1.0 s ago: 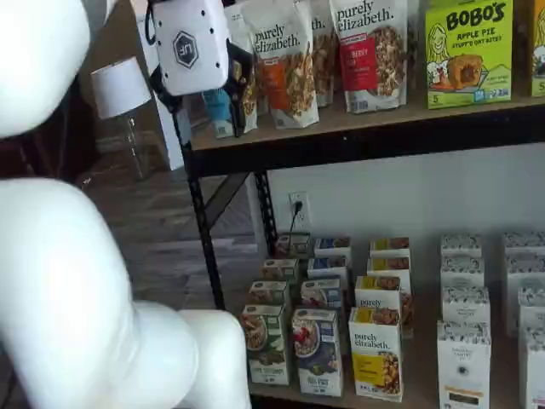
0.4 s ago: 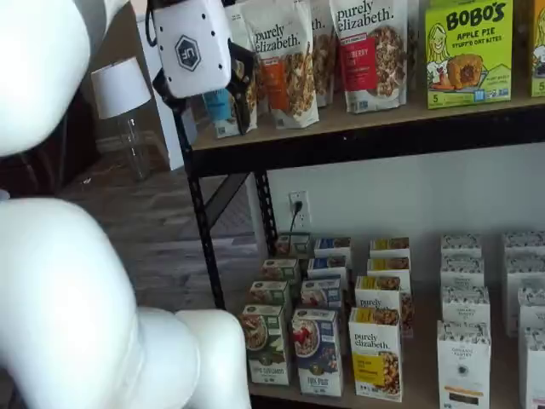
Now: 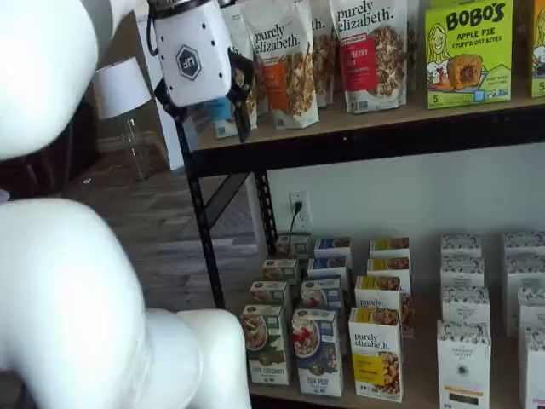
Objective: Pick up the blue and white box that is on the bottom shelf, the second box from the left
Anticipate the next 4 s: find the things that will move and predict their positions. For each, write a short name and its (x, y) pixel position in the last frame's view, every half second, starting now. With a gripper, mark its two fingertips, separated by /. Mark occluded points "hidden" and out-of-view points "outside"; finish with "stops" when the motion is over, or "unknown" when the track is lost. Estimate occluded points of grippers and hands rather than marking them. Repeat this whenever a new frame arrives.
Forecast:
gripper: (194, 142)/(242, 133) (199, 175)/(245, 171) (213, 211)/(257, 208) (229, 247)/(269, 246) (239, 271)/(277, 271) (248, 286)/(284, 286) (260, 303)/(294, 303) (265, 310)/(298, 309) (275, 313)/(306, 311)

